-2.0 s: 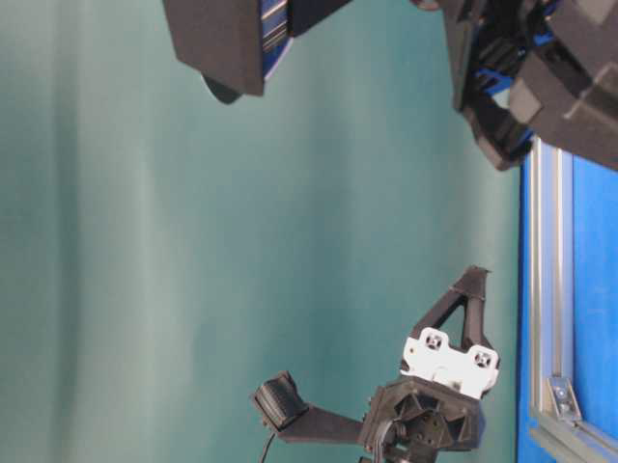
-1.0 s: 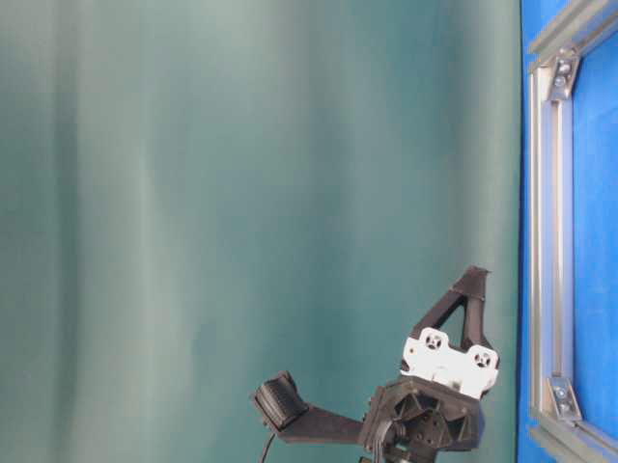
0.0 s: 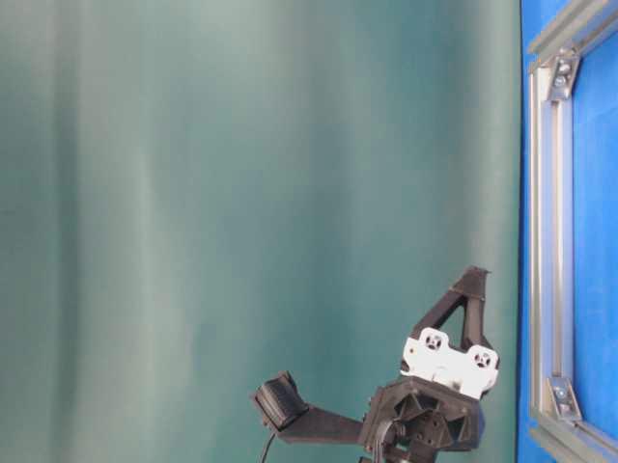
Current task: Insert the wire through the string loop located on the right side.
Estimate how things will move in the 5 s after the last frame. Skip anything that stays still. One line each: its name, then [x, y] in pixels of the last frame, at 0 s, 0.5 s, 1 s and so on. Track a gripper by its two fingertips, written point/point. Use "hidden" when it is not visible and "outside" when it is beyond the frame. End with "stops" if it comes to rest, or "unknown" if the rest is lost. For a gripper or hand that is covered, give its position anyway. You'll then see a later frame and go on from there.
left gripper: [481, 269]/[476, 268] [481, 269]/[476, 268] [481, 269]/[476, 268] [481, 269]/[476, 268] [481, 269]/[476, 268] [481, 269]/[476, 268] [481, 269]/[476, 268] [492, 262]/[486, 261] [521, 246]/[512, 243] [568, 244]/[557, 241] [572, 178]/[561, 175]

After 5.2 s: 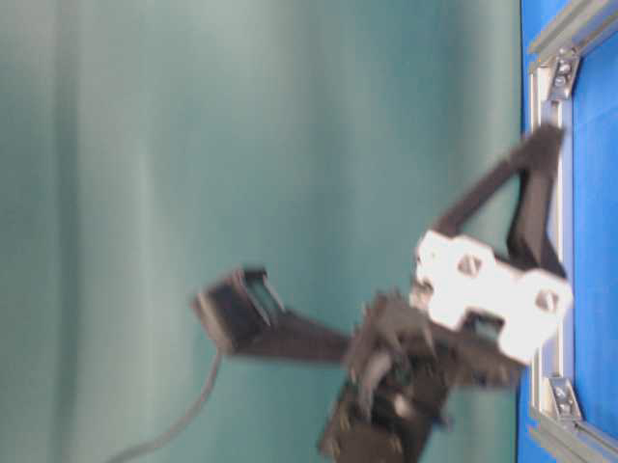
left gripper: [557, 128]/[547, 127] [558, 26]/[547, 24] [570, 12]/[558, 10] outside outside outside outside outside outside outside outside

